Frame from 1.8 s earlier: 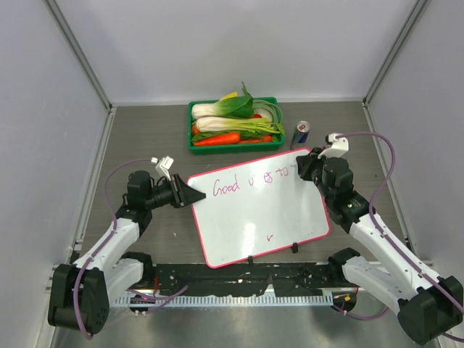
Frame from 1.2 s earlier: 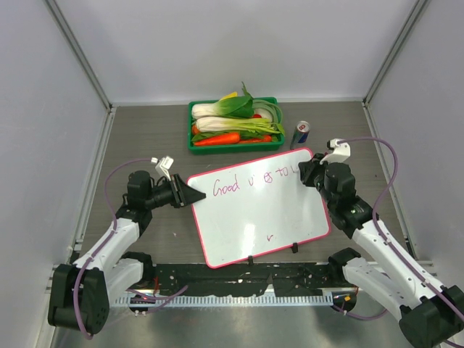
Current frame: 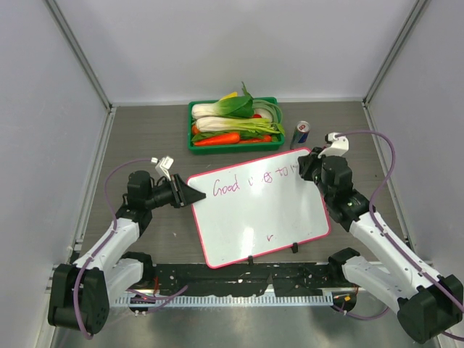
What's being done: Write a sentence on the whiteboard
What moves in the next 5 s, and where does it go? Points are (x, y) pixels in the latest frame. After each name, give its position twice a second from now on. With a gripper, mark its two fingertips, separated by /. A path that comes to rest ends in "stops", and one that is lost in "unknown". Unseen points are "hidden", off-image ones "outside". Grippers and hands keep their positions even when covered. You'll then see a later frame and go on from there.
robot's right gripper: (301, 158)/(304, 159) (300, 166)/(303, 167) (299, 169)/(302, 169) (302, 157)/(305, 158) (304, 156)/(307, 157) (301, 158)/(304, 158) (304, 163)/(306, 164) (304, 157)/(307, 157) (303, 154)/(305, 155) (306, 154)/(309, 155) (306, 157)/(309, 158)

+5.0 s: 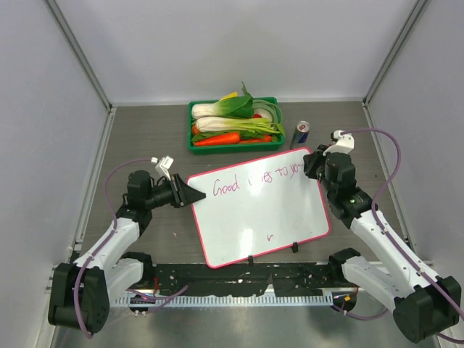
white and magenta marker: (316, 155) (318, 159) (317, 154) (317, 152) (318, 156) (320, 158) (323, 156) (323, 156) (322, 156) (324, 157) (326, 158)

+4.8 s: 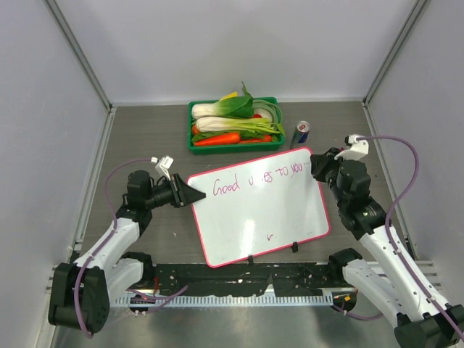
white and magenta marker: (326, 157) (325, 158) (327, 154) (334, 145) (343, 154) (335, 176) (335, 181) stops
robot's left gripper: (201, 194)/(203, 194) (198, 193)/(203, 193) (182, 185)/(198, 184) (178, 174)/(195, 174) (182, 175)/(198, 176) (184, 177)/(199, 179) (184, 177)/(199, 179) (188, 173)/(201, 173) (186, 171)/(199, 169) (181, 173)/(196, 167) (171, 176)/(187, 165)
robot's right gripper: (313, 156)/(316, 157) (312, 157)/(314, 158) (314, 153)/(317, 153) (325, 137)/(328, 138) (341, 159)/(343, 161) (324, 176)/(325, 178) (318, 173)/(324, 185) (321, 169)/(328, 185) (325, 162)/(334, 177) (326, 161)/(336, 175) (323, 151)/(338, 163)

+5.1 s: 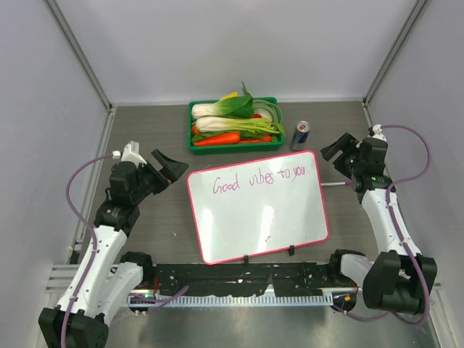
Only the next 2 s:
robot's left gripper: (170, 176)/(186, 164) (159, 161)/(173, 146) (154, 167)/(169, 152) (163, 163)/(175, 152) (151, 165)/(167, 157)
robot's right gripper: (323, 151)/(339, 163) (325, 153)/(341, 165) (317, 153)/(334, 164) (311, 148)/(329, 158) (307, 147)/(326, 156)

